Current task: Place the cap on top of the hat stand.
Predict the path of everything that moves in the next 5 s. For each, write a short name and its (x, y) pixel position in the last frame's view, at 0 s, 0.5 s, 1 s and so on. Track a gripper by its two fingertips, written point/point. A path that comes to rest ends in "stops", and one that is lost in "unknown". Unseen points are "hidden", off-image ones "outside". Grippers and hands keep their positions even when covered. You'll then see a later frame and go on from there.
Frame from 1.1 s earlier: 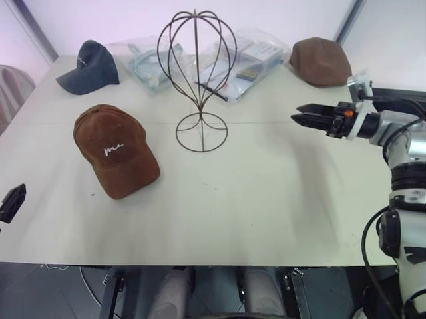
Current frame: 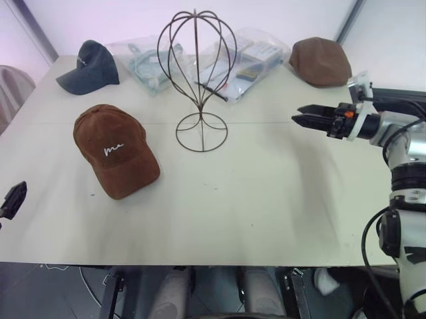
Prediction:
brown baseball cap: (116, 150) (118, 149) (120, 148) (122, 147) (121, 147) (120, 145) (120, 138) (82, 55) (124, 3) (179, 10) (195, 20)
left gripper: (25, 181)/(20, 210) (41, 184)/(47, 209) (62, 186)/(81, 208) (83, 189)/(114, 207) (105, 180)/(130, 199) (114, 174)/(128, 189) (111, 168)/(116, 176) (48, 66)/(56, 72) (81, 0)/(90, 7) (141, 18)/(147, 27) (158, 48)/(163, 60)
right gripper: (292, 118)/(297, 109) (284, 127)/(288, 117) (275, 139)/(276, 127) (266, 151)/(264, 136) (262, 148)/(262, 134) (261, 146)/(262, 132) (261, 141)/(263, 128) (266, 124)/(269, 111) (301, 83)/(305, 70) (320, 67)/(325, 53) (318, 72)/(324, 58)

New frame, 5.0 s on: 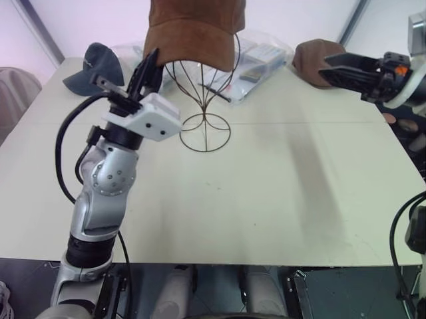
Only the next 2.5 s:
brown baseball cap: (195, 20) (199, 37) (200, 60) (201, 71) stops
left gripper: (158, 48)/(163, 60) (163, 70)/(168, 81) (169, 95)/(173, 105) (142, 110)/(174, 142) (99, 139)/(104, 155) (61, 128)/(27, 138)
right gripper: (318, 72)/(324, 58) (317, 72)/(322, 60) (310, 76)/(315, 63) (309, 76)/(314, 63) (303, 96)/(308, 84) (296, 126)/(300, 116)

